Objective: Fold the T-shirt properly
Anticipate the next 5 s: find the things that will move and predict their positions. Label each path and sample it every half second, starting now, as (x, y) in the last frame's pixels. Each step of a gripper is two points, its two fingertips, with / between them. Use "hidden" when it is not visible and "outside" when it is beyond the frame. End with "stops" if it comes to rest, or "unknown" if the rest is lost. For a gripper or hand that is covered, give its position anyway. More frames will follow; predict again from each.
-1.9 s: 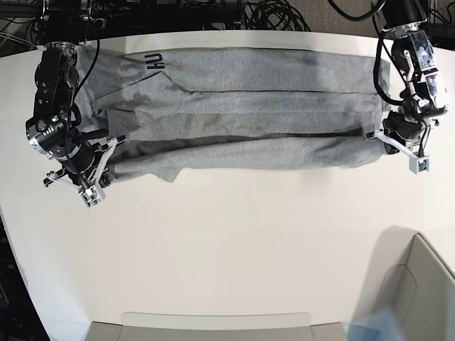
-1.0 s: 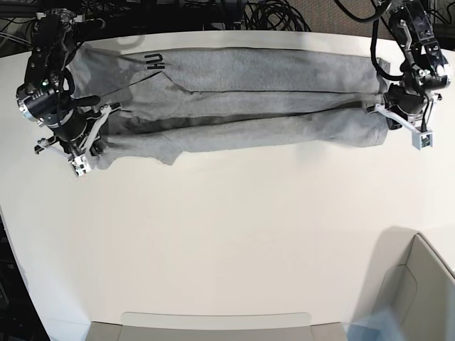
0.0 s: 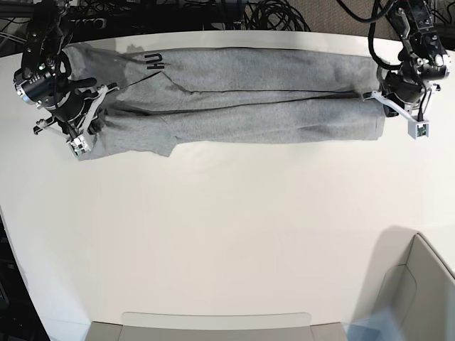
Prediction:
robot's left gripper: (384, 108)/(383, 108) (379, 92)/(378, 92) (378, 90)/(370, 91) (377, 88)/(369, 88) (378, 91)/(370, 91) (378, 91)/(371, 91) (376, 96)/(368, 96) (381, 118)/(374, 119) (383, 117)/(376, 120) (362, 111)/(355, 113) (344, 107)/(337, 108)
robot's right gripper: (95, 130)/(94, 131) (88, 121)/(87, 121) (96, 112)/(78, 119) (96, 108)/(78, 116) (97, 108)/(78, 115) (97, 108)/(78, 116) (99, 114)/(80, 120) (96, 136)/(77, 140) (97, 134)/(78, 138) (97, 135)/(78, 138) (96, 129)/(78, 133)

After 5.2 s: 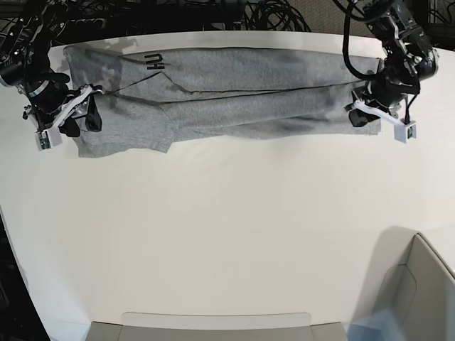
grey T-shirt with black lettering: (217, 94) (217, 94) (217, 94) (217, 94) (217, 94) (216, 95) (215, 98) (213, 100) (217, 100) (222, 100) (200, 99)
robot's left gripper: (355, 114)/(348, 116) (361, 113)/(354, 115) (361, 114)/(354, 115) (361, 113)/(354, 115) (361, 113)/(354, 115) (361, 110)/(354, 112) (360, 100)/(354, 101) (389, 96)/(382, 98) (389, 96)/(382, 99) (388, 95)/(382, 98) (385, 91)/(379, 93)
robot's right gripper: (96, 130)/(78, 133) (74, 118)/(57, 119) (81, 98)/(66, 98) (85, 103)/(72, 100) (106, 110)/(94, 108) (112, 110)/(109, 110) (73, 134)/(69, 134) (133, 133)/(129, 135) (180, 124)/(177, 127) (159, 126)/(155, 129) (80, 122)/(76, 124)

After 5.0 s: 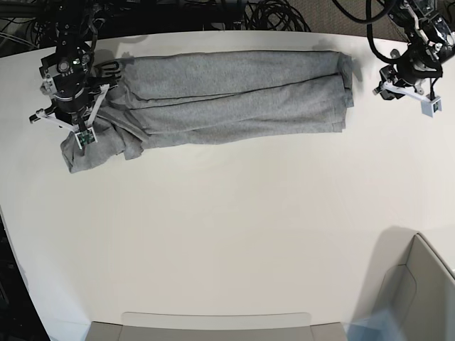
grey T-shirt with black lettering: (200, 99) (193, 94) (191, 94) (191, 94) (191, 94) (191, 94) (191, 94) (191, 94) (191, 95) (199, 100) (227, 104)
robot's left gripper: (385, 91)/(379, 93) (370, 92)/(364, 94) (357, 113)/(349, 114) (352, 106)/(343, 107) (353, 112)/(344, 112) (345, 101)/(335, 100) (348, 95)/(339, 95) (339, 95)/(329, 94) (323, 90)/(316, 89) (359, 100)/(357, 100) (384, 109)/(383, 109)
robot's right gripper: (80, 122)/(76, 124) (77, 107)/(64, 112) (69, 115)/(48, 118) (71, 109)/(49, 112) (69, 110)/(47, 112) (69, 110)/(47, 112) (69, 107)/(47, 110) (67, 108)/(45, 111) (71, 107)/(49, 111) (69, 111)/(48, 114) (70, 111)/(48, 114)

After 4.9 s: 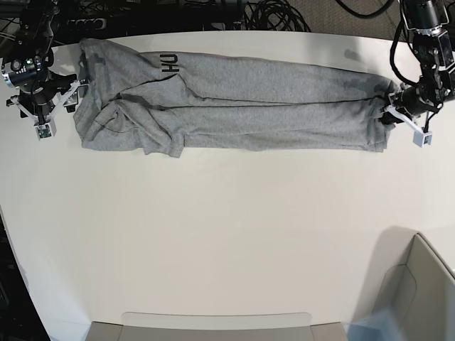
grey T-shirt with black lettering: (224, 104) (238, 103) (224, 101) (212, 100) (207, 100) (201, 99) (201, 99) (202, 99) (202, 99) (204, 100) (209, 103)
robot's left gripper: (382, 109)/(381, 110) (396, 117)/(394, 117) (359, 115)/(357, 114) (300, 108)/(298, 107) (266, 107)/(264, 106) (243, 104)/(241, 104) (241, 114)/(231, 112) (277, 132)/(272, 131) (311, 134)/(306, 133) (308, 132)/(303, 132) (308, 130)/(303, 130)
robot's right gripper: (70, 111)/(48, 114) (70, 111)/(48, 115) (70, 113)/(48, 116) (83, 115)/(60, 119) (82, 114)/(60, 118) (82, 115)/(60, 119) (83, 115)/(61, 119) (87, 127)/(64, 130) (90, 116)/(72, 115) (112, 97)/(97, 97) (149, 109)/(134, 111)

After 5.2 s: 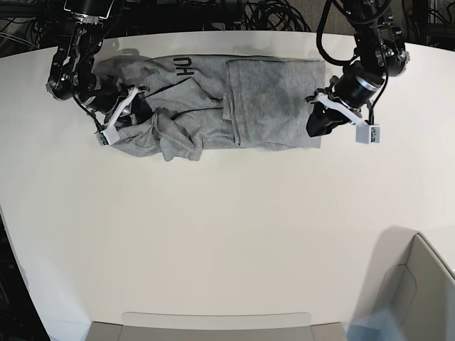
grey T-shirt with black lettering: (211, 104) (149, 111) (151, 117) (178, 116) (184, 113) (190, 111) (190, 111) (190, 110) (192, 107) stops
robot's left gripper: (308, 130)/(304, 130) (309, 122)/(304, 121) (323, 112)/(318, 112) (338, 107)/(333, 107) (338, 107)/(333, 107) (339, 113)/(334, 113) (337, 108)/(333, 108) (337, 113)/(332, 114) (337, 113)/(332, 113) (279, 128)/(279, 128) (235, 116)/(235, 116)
robot's right gripper: (145, 116)/(143, 116) (76, 131)/(74, 131) (99, 143)/(95, 145) (164, 130)/(161, 132) (204, 119)/(201, 122) (235, 105)/(225, 118) (160, 138)/(158, 141) (196, 98)/(196, 98) (230, 108)/(230, 108) (128, 139)/(128, 139) (123, 108)/(123, 109)

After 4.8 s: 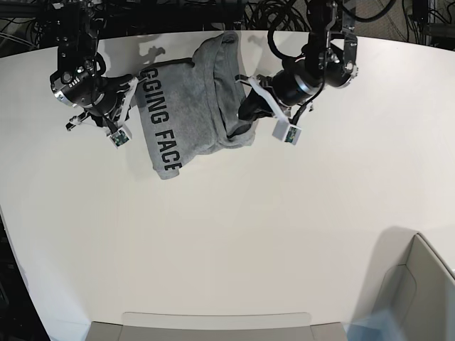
grey T-shirt with black lettering: (193, 106) (199, 106) (208, 107) (208, 107) (208, 107) (211, 111) (224, 129) (237, 146) (249, 156) (295, 162) (344, 168)
robot's left gripper: (238, 111)/(238, 111) (251, 132)/(251, 132) (272, 169)/(272, 169) (218, 107)/(218, 107) (204, 80)/(204, 79) (225, 97)/(225, 97) (261, 161)/(260, 161) (225, 160)/(225, 159) (218, 124)/(218, 124) (289, 130)/(288, 129) (326, 132)/(326, 132)
robot's right gripper: (123, 120)/(122, 120) (133, 95)/(132, 95) (153, 102)/(153, 102) (125, 168)/(125, 169) (138, 173)/(138, 173) (145, 137)/(145, 137) (175, 108)/(174, 108) (114, 145)/(113, 145) (98, 132)/(97, 132) (99, 133)/(99, 133) (103, 133)/(102, 133)

